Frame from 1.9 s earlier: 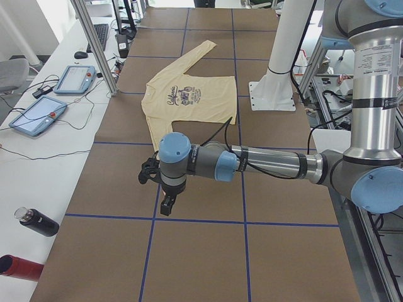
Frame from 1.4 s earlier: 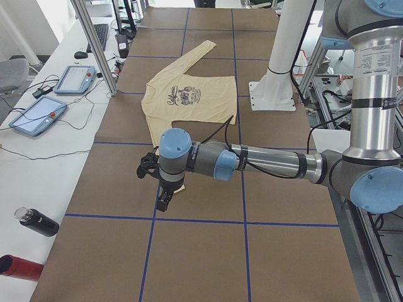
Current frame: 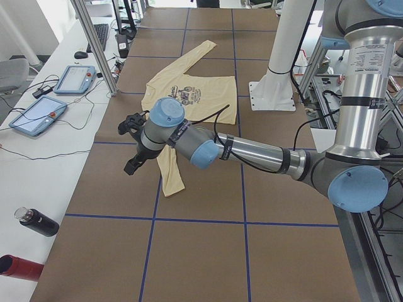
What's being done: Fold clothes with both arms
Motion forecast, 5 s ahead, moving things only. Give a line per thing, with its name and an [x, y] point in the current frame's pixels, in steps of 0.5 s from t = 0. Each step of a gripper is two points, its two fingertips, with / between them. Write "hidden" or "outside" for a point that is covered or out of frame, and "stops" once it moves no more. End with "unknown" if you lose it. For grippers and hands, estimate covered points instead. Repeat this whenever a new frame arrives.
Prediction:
robot's left gripper: [131, 173]/[149, 158] [132, 173]/[150, 158] [133, 173]/[151, 159] [133, 174]/[151, 159] [133, 174]/[151, 160] [134, 175]/[151, 160] [135, 177]/[153, 162] [136, 178]/[154, 163] stops
robot's right gripper: [191, 3]/outside [192, 18]/[192, 14] [200, 30]/[200, 26] [203, 38]/[203, 35] [204, 42]/[204, 39] [205, 42]/[205, 39] [206, 42]/[206, 40] [207, 43]/[207, 40] [207, 42]/[207, 41] [207, 41]/[207, 41] [199, 41]/[199, 41]

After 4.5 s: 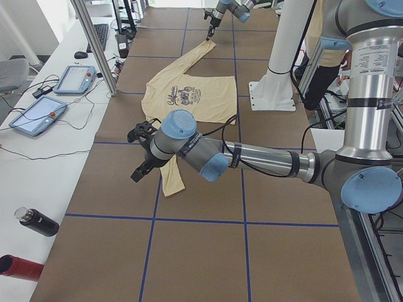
robot's left gripper: [137, 179]/[154, 164] [138, 180]/[155, 165] [138, 180]/[155, 165] [138, 181]/[155, 166] [138, 183]/[155, 168] [138, 184]/[155, 168] [138, 182]/[155, 167] [142, 176]/[158, 162] [149, 177]/[162, 164] [158, 182]/[170, 169] [167, 192]/[178, 180]
robot's right gripper: [207, 41]/[207, 41] [199, 41]/[199, 41] [180, 47]/[180, 47] [163, 59]/[163, 59] [157, 77]/[157, 77] [158, 88]/[159, 87] [155, 88]/[161, 81] [153, 74]/[159, 66] [162, 54]/[164, 47] [182, 30]/[181, 23] [192, 18]/[189, 12]

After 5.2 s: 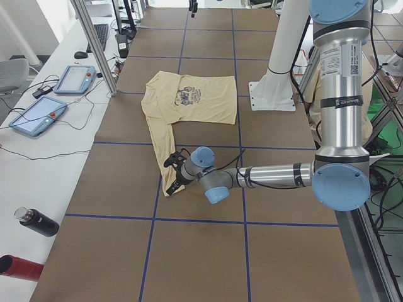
robot's left gripper: [169, 192]/[180, 180] [174, 190]/[184, 180] [175, 190]/[184, 181] [176, 190]/[184, 182] [177, 190]/[183, 183] [178, 188]/[181, 185] [179, 184]/[179, 184] [181, 165]/[181, 165] [167, 121]/[167, 121] [164, 78]/[164, 78] [174, 61]/[174, 61]

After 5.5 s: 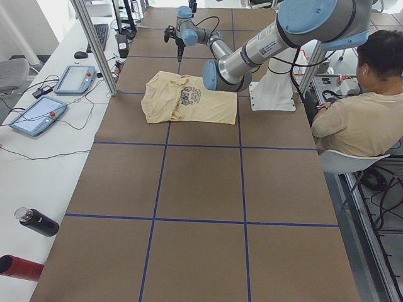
robot's left gripper: [180, 61]/[180, 58] [178, 72]/[182, 62] [186, 93]/[192, 83] [200, 111]/[206, 99] [221, 118]/[223, 106] [230, 120]/[230, 113] [230, 123]/[230, 117] [231, 123]/[231, 118] [232, 124]/[232, 119] [233, 123]/[233, 120] [233, 120]/[233, 120]
robot's right gripper: [192, 18]/[189, 12] [189, 22]/[188, 16] [197, 40]/[197, 34] [214, 56]/[215, 50] [221, 59]/[223, 53] [221, 59]/[223, 53] [221, 60]/[223, 54] [222, 60]/[223, 54] [222, 60]/[223, 54] [222, 60]/[223, 55] [223, 64]/[224, 58]

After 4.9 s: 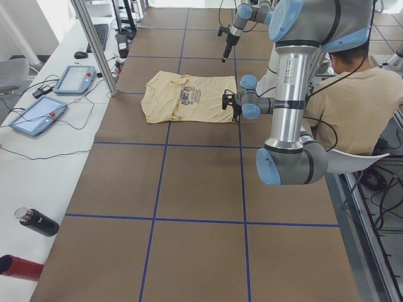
yellow long-sleeve shirt: [187, 98] [187, 98] [187, 98] [187, 98] [187, 98] [187, 98] [193, 94] [195, 95] [196, 99] [194, 100] [190, 99]
robot's left gripper: [233, 121]/[233, 120] [233, 119]/[233, 119] [233, 119]/[233, 119] [233, 119]/[233, 119] [233, 119]/[233, 118] [234, 117]/[234, 117] [241, 98]/[241, 98] [251, 84]/[251, 84] [234, 92]/[234, 92] [208, 89]/[208, 89] [193, 87]/[193, 87]
robot's right gripper: [222, 63]/[224, 57] [227, 71]/[228, 65] [231, 75]/[231, 72] [232, 78]/[233, 75] [232, 79]/[232, 76] [232, 77]/[232, 77] [233, 64]/[233, 64] [240, 49]/[240, 49] [225, 56]/[225, 56] [207, 51]/[207, 51] [195, 51]/[195, 51]

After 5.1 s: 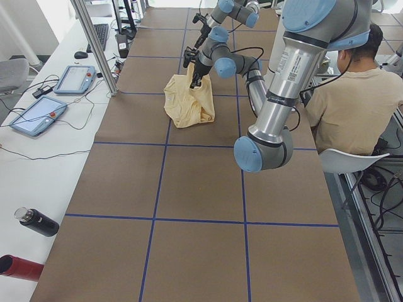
robot's left gripper: [191, 88]/[191, 88] [176, 102]/[176, 102] [169, 115]/[169, 115] [166, 115]/[166, 115] [165, 116]/[166, 111] [176, 113]/[179, 101] [201, 117]/[203, 105] [208, 121]/[210, 109] [208, 120]/[209, 113] [208, 118]/[208, 117] [198, 120]/[198, 120]
robot's right gripper: [193, 52]/[193, 52] [180, 62]/[180, 62] [174, 71]/[174, 71] [171, 68]/[171, 68] [170, 69]/[171, 67] [172, 65]/[174, 58] [178, 53]/[179, 46] stops

